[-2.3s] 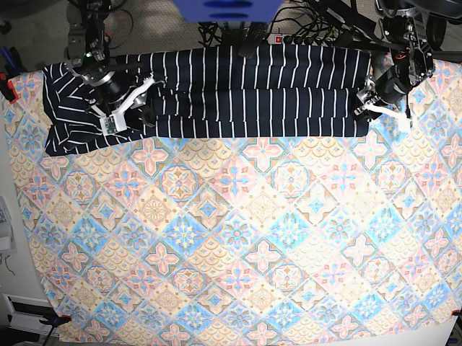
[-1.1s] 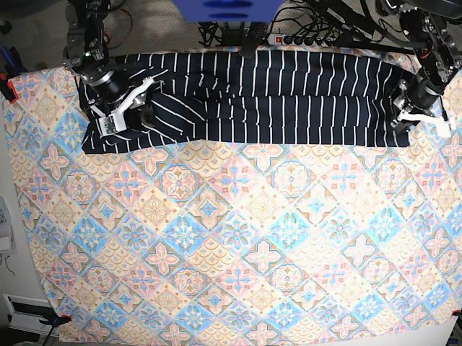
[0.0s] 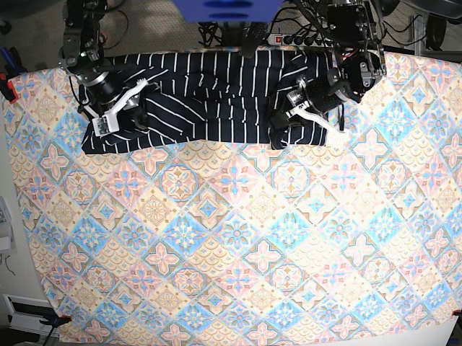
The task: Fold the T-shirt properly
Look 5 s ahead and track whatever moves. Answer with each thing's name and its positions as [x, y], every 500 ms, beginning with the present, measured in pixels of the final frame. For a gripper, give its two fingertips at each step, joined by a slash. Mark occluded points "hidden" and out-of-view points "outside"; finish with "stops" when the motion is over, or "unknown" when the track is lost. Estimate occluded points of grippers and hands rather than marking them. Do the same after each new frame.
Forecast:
navy striped T-shirt: [204, 99] [204, 99] [204, 99] [206, 100] [210, 102] [225, 102] [206, 102] [190, 103] [190, 103] [189, 105] [220, 100]
robot's left gripper: [273, 121]/[271, 122] [279, 120]/[273, 122] [335, 103]/[328, 106] [313, 90]/[305, 93] [341, 105]/[340, 105] [349, 102]/[349, 103] [297, 96]/[296, 96] [328, 100]/[314, 103] [311, 96]/[297, 100] [293, 102]/[285, 103] [328, 99]/[325, 100]
robot's right gripper: [146, 117]/[135, 120] [146, 117]/[134, 120] [148, 117]/[136, 120] [147, 117]/[136, 120] [145, 118]/[134, 122] [121, 110]/[103, 113] stops

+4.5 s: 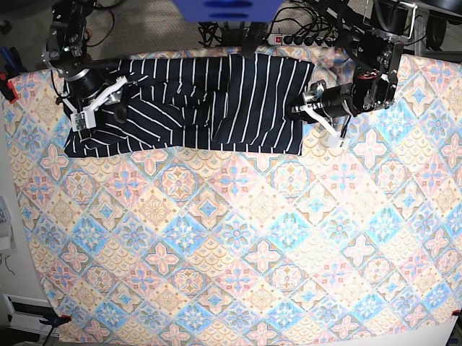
navy striped T-shirt: [189, 105] [220, 100] [243, 102] [242, 102] [241, 102] [241, 102] [236, 107] [222, 121] [238, 125] [253, 126] [257, 126]
robot's left gripper: [293, 102]/[285, 103] [328, 99]/[325, 100] [350, 103]/[348, 104] [349, 103]/[347, 103] [348, 103]/[346, 103] [348, 103]/[346, 103] [343, 102]/[340, 103] [312, 107]/[310, 108] [303, 117]/[301, 118] [302, 121]/[300, 122] [292, 129]/[290, 131]
robot's right gripper: [125, 110]/[107, 113] [123, 110]/[106, 113] [134, 103]/[117, 106] [140, 117]/[119, 117] [148, 105]/[129, 107] [152, 98]/[136, 101] [155, 97]/[153, 97] [139, 139]/[137, 140] [193, 135]/[192, 136] [239, 120]/[238, 122] [258, 108]/[257, 110]

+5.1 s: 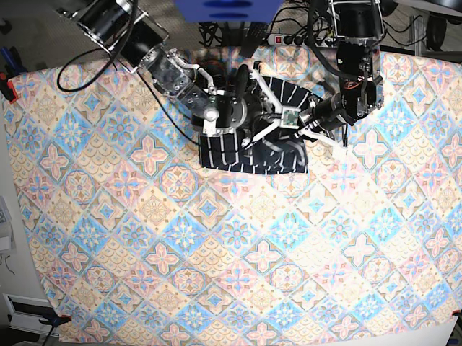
robot's left gripper: [291, 129]/[289, 130] [294, 120]/[287, 123] [304, 120]/[296, 125] [304, 121]/[296, 126] [305, 121]/[296, 126] [335, 122]/[328, 128] [333, 122]/[326, 129] [331, 121]/[324, 128] [331, 111]/[324, 118] [324, 87]/[313, 90] [293, 76]/[281, 75]
robot's right gripper: [264, 108]/[264, 110] [262, 115]/[262, 121] [252, 129]/[247, 143] [200, 154]/[190, 164] [255, 115]/[251, 128] [243, 115]/[241, 129] [237, 125]/[232, 138] [268, 142]/[266, 149] [287, 157]/[285, 163] [245, 196]/[242, 201] [224, 173]/[221, 178]

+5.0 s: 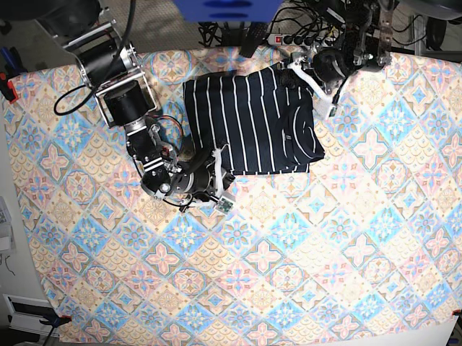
navy striped T-shirt: [252, 123] [245, 119] [246, 128] [247, 136] [246, 136] [245, 137] [194, 161] [148, 182] [141, 184] stops
robot's left gripper: [293, 76]/[281, 75] [294, 94]/[283, 94] [290, 147]/[279, 146] [293, 188]/[280, 187] [353, 151]/[342, 154] [364, 120]/[353, 123] [363, 122]/[352, 126] [363, 121]/[351, 125] [360, 109]/[349, 112] [351, 63]/[345, 65] [347, 17]/[341, 18]
robot's right gripper: [224, 173]/[221, 178] [202, 154]/[199, 160] [155, 143]/[151, 148] [185, 142]/[181, 149] [275, 122]/[273, 129] [287, 109]/[286, 116] [229, 148]/[227, 151] [174, 183]/[172, 185] [164, 178]/[161, 181] [116, 103]/[114, 104] [105, 29]/[105, 29]

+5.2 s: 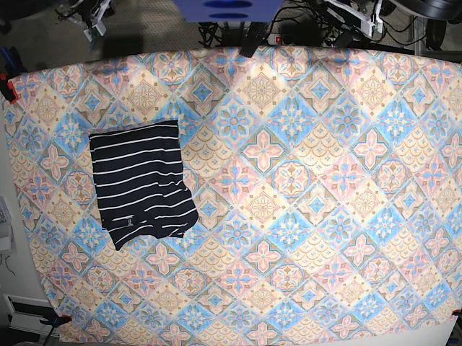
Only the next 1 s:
robot's left gripper: outside outside [319, 2]/[313, 1]
robot's right gripper: [110, 2]/[110, 2] outside outside

